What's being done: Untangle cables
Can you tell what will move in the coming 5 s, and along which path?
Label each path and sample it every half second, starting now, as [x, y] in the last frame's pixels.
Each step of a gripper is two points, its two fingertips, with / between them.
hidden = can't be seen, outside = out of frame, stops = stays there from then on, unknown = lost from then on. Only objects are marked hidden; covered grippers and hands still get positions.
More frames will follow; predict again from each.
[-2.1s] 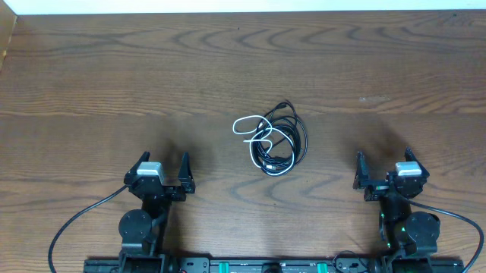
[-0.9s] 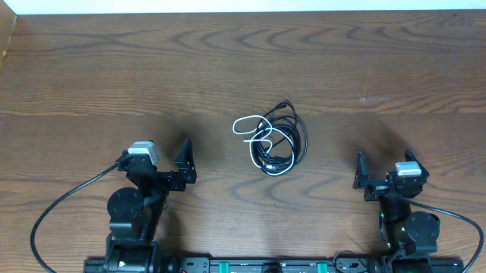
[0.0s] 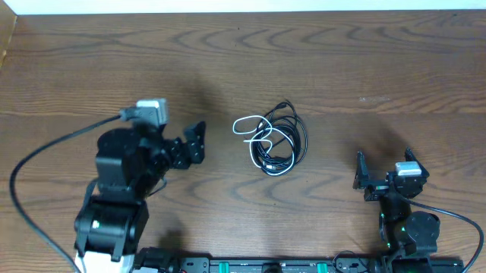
white cable: [263, 143] [263, 143] [263, 143] [263, 143] [263, 142] [266, 137] [269, 135] [267, 139] stops
robot's left gripper: [170, 120]/[208, 123] [211, 127]/[246, 135] [227, 127]/[260, 130] [243, 128]/[264, 107] [253, 127]/[259, 114] [266, 93]/[267, 93] [270, 110]/[277, 111] [289, 136]/[297, 139] [248, 137]/[267, 137] [254, 157]/[268, 141] [263, 150]/[272, 135]

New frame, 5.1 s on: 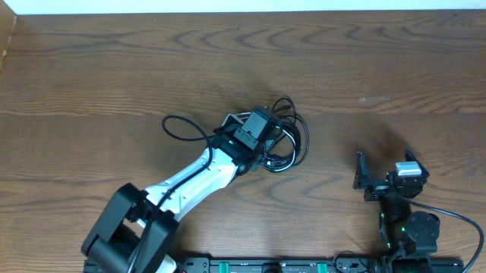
white cable: [265, 140] [271, 128] [276, 121] [275, 133] [272, 141] [268, 144] [271, 142] [274, 139] [276, 134] [277, 127] [278, 122]
coiled black cable: [281, 139] [279, 134] [277, 133] [272, 148] [271, 151] [271, 150] [274, 151] [277, 152] [280, 152] [281, 148] [284, 145]
robot's left gripper: [263, 147]/[270, 138] [266, 141]/[267, 140] [270, 110]/[271, 110] [284, 119]/[285, 119] [294, 120]/[296, 120] [266, 124]/[268, 124] [287, 114]/[287, 114] [290, 115]/[289, 116] [290, 103]/[290, 104] [288, 92]/[288, 93] [290, 83]/[290, 84]
robot's right gripper: [359, 153]/[402, 150] [359, 153]/[402, 150] [359, 153]/[402, 150] [359, 153]/[402, 150] [359, 153]/[402, 150] [358, 154]/[400, 150] [351, 154]/[382, 153] [333, 163]/[353, 164] [312, 159]/[321, 164] [284, 165]/[299, 171] [284, 148]/[295, 154]

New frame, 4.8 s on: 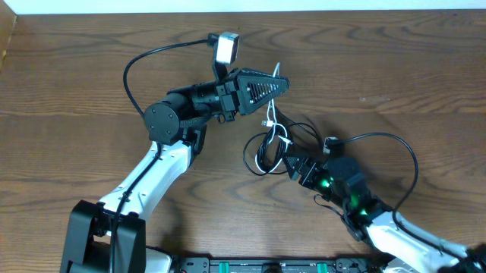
white cable: [273, 123] [286, 121] [263, 125] [266, 136] [266, 139] [265, 140] [264, 141] [264, 141] [265, 140] [283, 140] [313, 140]
coiled black cable: [278, 146] [294, 144] [280, 140] [278, 140] [277, 140] [276, 140] [276, 140] [276, 140] [276, 140] [284, 141] [298, 143]
robot's left gripper: [287, 84]/[287, 85] [285, 83]/[285, 83] [252, 79]/[252, 80] [265, 90]/[268, 89] [262, 72]/[264, 71] [245, 92]/[249, 89] [233, 105]/[238, 103] [226, 112]/[231, 110] stops
robot's right gripper: [284, 155]/[299, 163] [297, 152]/[303, 155] [323, 145]/[331, 148] [310, 150]/[327, 153] [282, 151]/[302, 147] [279, 152]/[295, 157] [271, 139]/[284, 147] [269, 140]/[280, 147] [270, 141]/[270, 141] [294, 119]/[294, 119] [332, 102]/[332, 102]

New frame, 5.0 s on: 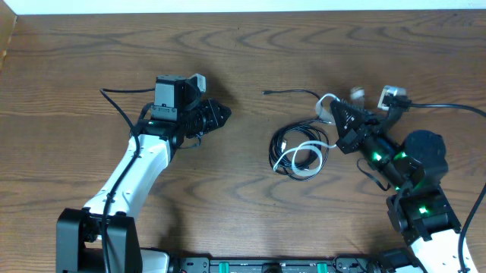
white cable: [313, 140] [312, 140] [310, 171] [302, 175] [306, 163] [310, 150] [305, 135] [345, 119] [420, 108] hidden hidden
coiled black cable: [298, 143] [298, 143] [298, 143] [298, 143] [302, 138] [306, 133] [305, 140] [305, 145] stops
robot's left gripper: [224, 114]/[231, 111] [223, 116]/[231, 112] [222, 116]/[231, 112] [222, 116]/[231, 112] [222, 116]/[231, 112] [222, 116]/[231, 113] [222, 116]/[231, 113] [218, 118]/[235, 111] [214, 120]/[240, 109] stops
robot's right gripper: [332, 102]/[332, 102] [342, 114]/[342, 114] [315, 147]/[323, 148] [284, 168]/[308, 167] [283, 163]/[283, 163] [308, 126]/[308, 126] [299, 129]/[299, 129] [352, 92]/[352, 92] [471, 97]/[471, 97] outside outside

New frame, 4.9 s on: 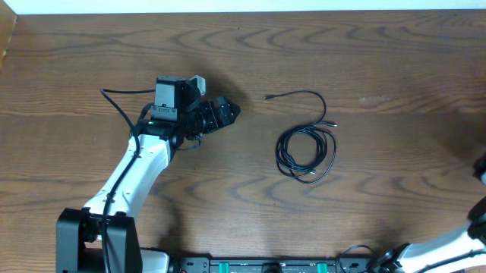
robot's right gripper: outside outside outside outside outside outside [480, 86]/outside [441, 92]/[467, 114] [347, 105]/[381, 111] [339, 110]/[374, 114] [339, 110]/[375, 114]

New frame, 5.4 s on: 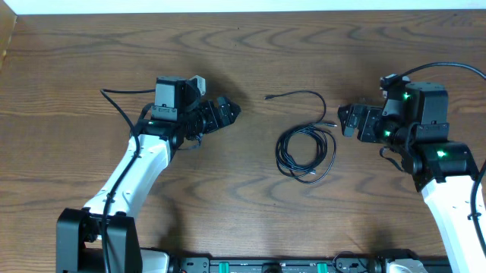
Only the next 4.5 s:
coiled black cable: [305, 145] [305, 145] [305, 145] [305, 145] [304, 146] [303, 146] [303, 147] [289, 144] [284, 144] [286, 149]
robot's left gripper: [214, 120]/[240, 109] [214, 120]/[240, 109] [219, 116]/[244, 112] [258, 130]/[288, 142] [263, 134]/[289, 143] [274, 152]/[284, 152] [280, 151]/[281, 151] [281, 136]/[283, 136] [284, 135]/[285, 135] [291, 140]/[292, 141]
robot's right gripper: [339, 112]/[375, 117] [334, 123]/[369, 128] [340, 129]/[375, 135] [354, 125]/[390, 134] [354, 128]/[390, 138] [354, 130]/[389, 139] [353, 137]/[378, 145] [332, 141]/[343, 150] [306, 137]/[317, 148] [297, 130]/[307, 141]

